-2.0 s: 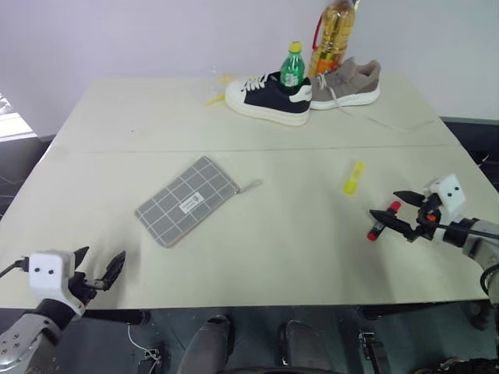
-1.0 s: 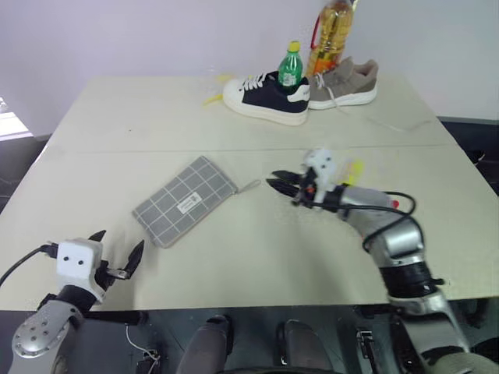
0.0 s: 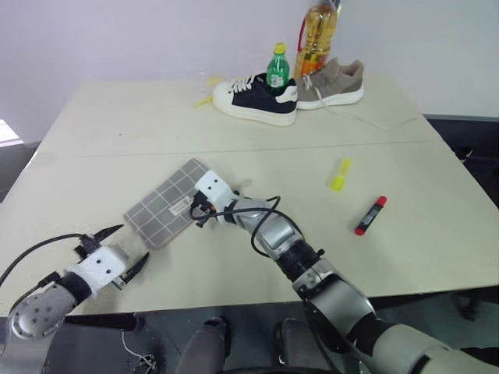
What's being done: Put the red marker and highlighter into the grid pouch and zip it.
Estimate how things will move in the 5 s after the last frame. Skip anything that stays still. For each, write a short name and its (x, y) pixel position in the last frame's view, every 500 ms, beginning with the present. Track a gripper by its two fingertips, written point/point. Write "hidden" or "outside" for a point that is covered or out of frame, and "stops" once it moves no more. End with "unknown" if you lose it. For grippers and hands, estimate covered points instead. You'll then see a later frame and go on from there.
gray grid pouch: (176, 203) (176, 202) (196, 192) (227, 191) (228, 191) (228, 189) (229, 189) (232, 186) (243, 183) (253, 182) (263, 180)
left gripper: (124, 224)/(149, 252) (161, 224)/(161, 240) (176, 211)/(179, 216) (198, 211)/(202, 216) (206, 207)/(211, 212) (220, 210)/(224, 215) (212, 213)/(217, 217) (221, 209)/(225, 213) (230, 201)/(234, 206) (234, 193)/(238, 197) (238, 185)/(242, 189)
right gripper: (192, 205)/(195, 199) (192, 205)/(195, 199) (229, 167)/(239, 154) (252, 187)/(263, 169) (263, 178)/(267, 173) (257, 190)/(261, 171) (265, 178)/(274, 168) (259, 180)/(263, 175) (255, 187)/(258, 182) (255, 190)/(257, 186) (254, 193)/(257, 189)

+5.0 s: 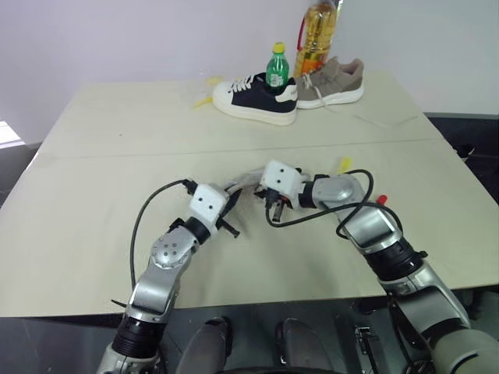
gray grid pouch: (263, 180) (272, 176) (279, 175) (259, 168) (249, 169) (248, 164) (241, 161) (242, 160) (251, 171) (257, 175) (262, 179)
yellow highlighter: (341, 174) (341, 174) (341, 174) (341, 174) (339, 171) (335, 165) (306, 153) (291, 157) (278, 174) (272, 182) (276, 182)
left gripper: (238, 185)/(242, 189) (245, 190)/(249, 194) (253, 191)/(257, 196) (234, 185)/(238, 189) (222, 184)/(227, 189) (221, 181)/(225, 185) (215, 180)/(220, 183) (215, 180)/(220, 183) (227, 192)/(231, 197) (229, 197)/(233, 202) (229, 196)/(232, 202)
right gripper: (254, 193)/(257, 189) (253, 198)/(254, 194) (253, 203)/(253, 198) (285, 185)/(296, 170) (318, 173)/(336, 158) (326, 172)/(332, 157) (306, 164)/(311, 151) (294, 167)/(300, 154) (283, 182)/(285, 168) (277, 189)/(277, 173) (280, 187)/(279, 172)

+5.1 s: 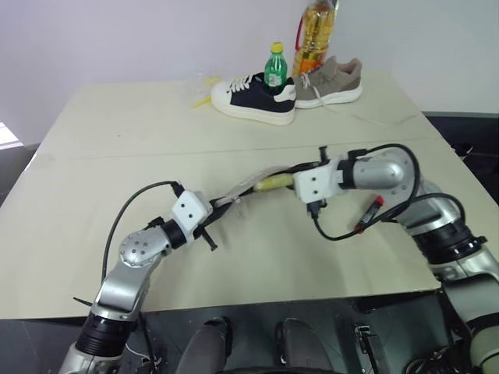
gray grid pouch: (263, 180) (272, 180) (280, 179) (285, 180) (282, 180) (267, 179) (267, 174) (272, 167) (261, 144) (258, 148) (246, 165)
red and black marker: (370, 214) (372, 215) (378, 218) (377, 212) (353, 185) (310, 177) hidden hidden hidden hidden hidden
left gripper: (228, 196)/(232, 202) (239, 195)/(242, 200) (247, 190)/(251, 195) (256, 193)/(259, 197) (249, 190)/(253, 195) (234, 188)/(238, 192) (234, 184)/(237, 188) (238, 178)/(241, 181) (237, 162)/(240, 165) (232, 163)/(235, 167) (222, 176)/(224, 179)
right gripper: (281, 187)/(279, 172) (286, 196)/(288, 162) (341, 191)/(363, 168) (363, 214)/(374, 194) (346, 188)/(352, 180) (307, 180)/(308, 173) (292, 174)/(294, 156) (283, 165)/(289, 128) (249, 186)/(262, 162) (249, 163)/(257, 152) (284, 147)/(287, 143)

